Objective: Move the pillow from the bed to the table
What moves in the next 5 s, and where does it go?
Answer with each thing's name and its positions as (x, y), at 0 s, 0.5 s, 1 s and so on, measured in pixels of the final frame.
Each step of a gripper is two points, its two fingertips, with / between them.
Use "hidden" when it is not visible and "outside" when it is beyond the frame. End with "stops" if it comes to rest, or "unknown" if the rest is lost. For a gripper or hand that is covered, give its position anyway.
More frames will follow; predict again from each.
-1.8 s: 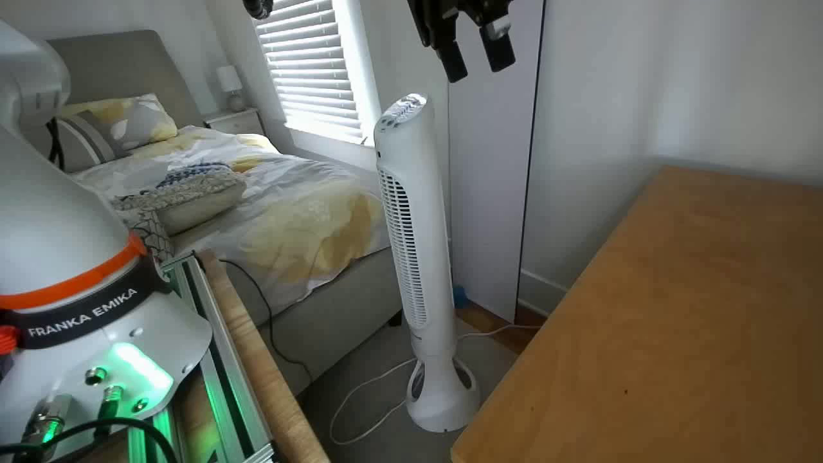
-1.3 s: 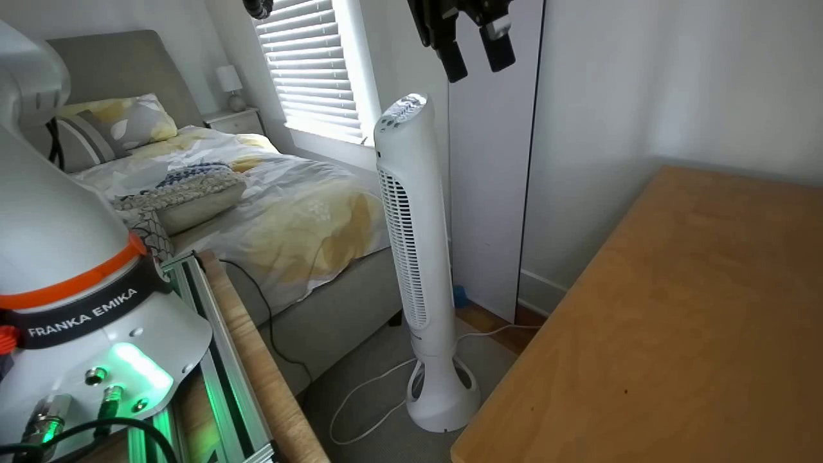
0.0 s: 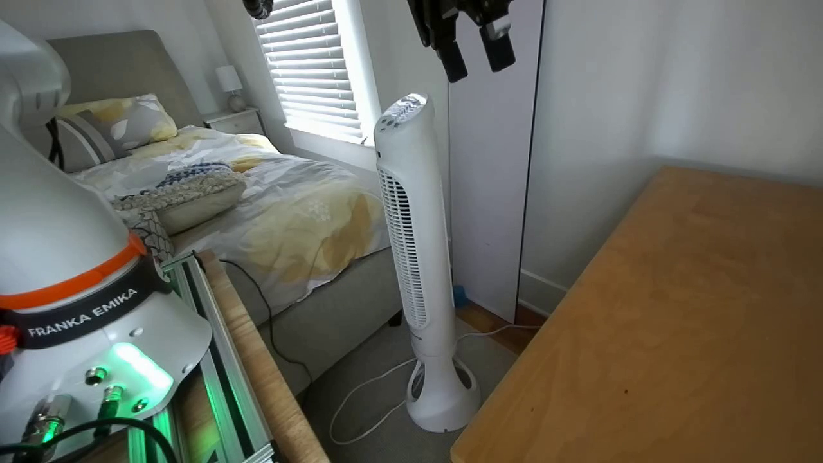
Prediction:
gripper: (504, 68)/(461, 81) (457, 47)/(416, 62) (378, 47)/(340, 53) (314, 62)/(276, 58) (319, 61)/(281, 57) (292, 78)/(252, 73) (262, 122)/(226, 113) (263, 156)/(231, 146) (269, 169)/(239, 159) (266, 171)/(235, 162) (253, 188)/(224, 177)

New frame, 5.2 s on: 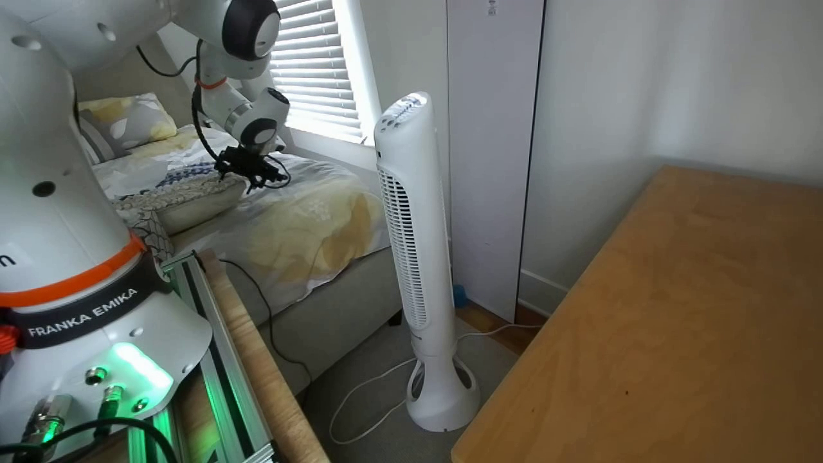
blue and cream fringed pillow: (177, 197) (179, 197) (179, 197) (180, 197) (180, 197) (180, 197) (180, 196) (178, 192) (181, 178) (190, 161) (205, 146)
gripper: (248, 192)/(222, 182) (241, 182)/(232, 178) (249, 140)/(248, 140) (248, 151)/(237, 147) (255, 177)/(228, 167) (253, 192)/(225, 180) (237, 192)/(222, 184) (229, 178)/(224, 176) (233, 142)/(228, 140) (244, 118)/(238, 116) (243, 82)/(236, 81)

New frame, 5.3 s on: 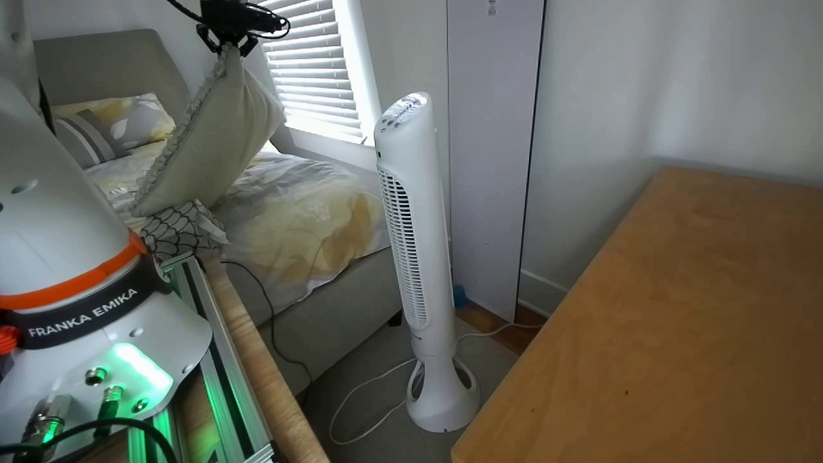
blue and cream fringed pillow: (212, 138) (209, 137) (206, 135) (209, 126) (215, 107) (215, 103) (219, 101) (216, 80) (211, 52) (223, 29) (258, 23)
gripper: (233, 69)/(227, 68) (226, 71)/(220, 70) (213, 65)/(207, 63) (221, 46)/(214, 45) (202, 15)/(195, 15) (198, 10)/(192, 10) (205, 14)/(198, 15) outside outside outside outside

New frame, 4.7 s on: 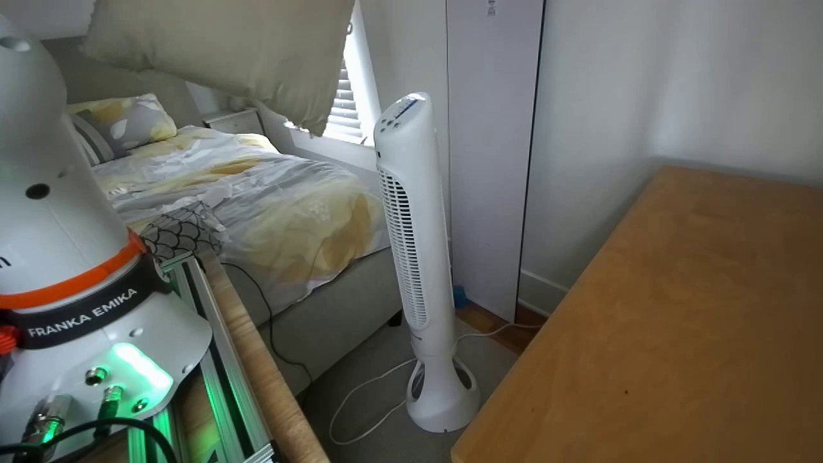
blue and cream fringed pillow: (231, 19) (278, 27) (283, 39) (287, 45) (309, 27) (394, 6) (542, 10) (607, 36) (664, 61) (678, 85) (694, 105)

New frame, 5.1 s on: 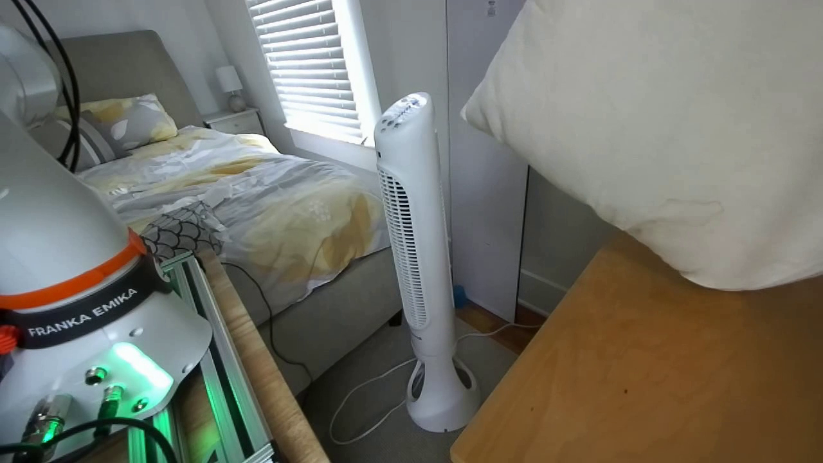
blue and cream fringed pillow: (697, 105) (734, 77) (746, 67) (738, 156) (733, 210) (733, 216) (732, 229) (726, 261) (720, 293) stops
gripper: outside outside outside outside outside outside (798, 196)/(779, 187) (800, 194)/(731, 161) (680, 122)/(623, 81) (659, 124)/(610, 79) (609, 157)/(576, 120)

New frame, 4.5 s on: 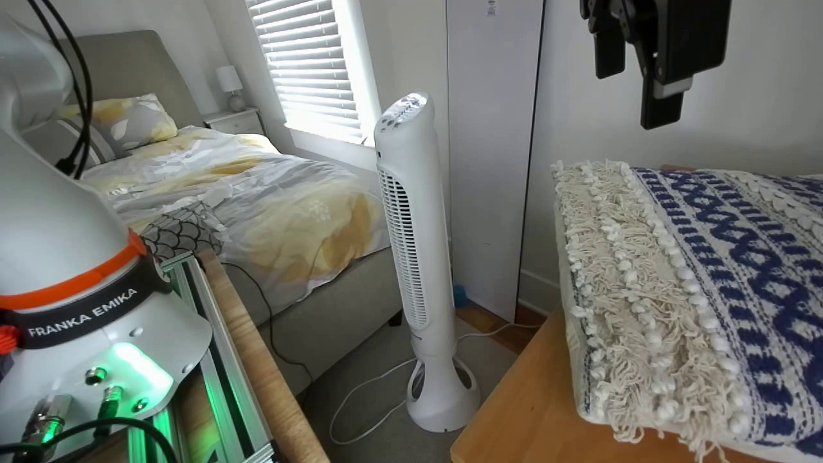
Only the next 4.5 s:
blue and cream fringed pillow: (720, 293) (720, 293) (721, 292) (724, 288) (729, 285) (740, 283) (751, 281) stops
gripper: (659, 124)/(610, 79) (606, 162)/(573, 125) (567, 237)/(547, 204) (571, 258)/(562, 225) (601, 237)/(610, 203) (643, 240)/(667, 205) (645, 203)/(650, 167) (617, 133)/(596, 99) (531, 97)/(493, 68) (471, 97)/(419, 63)

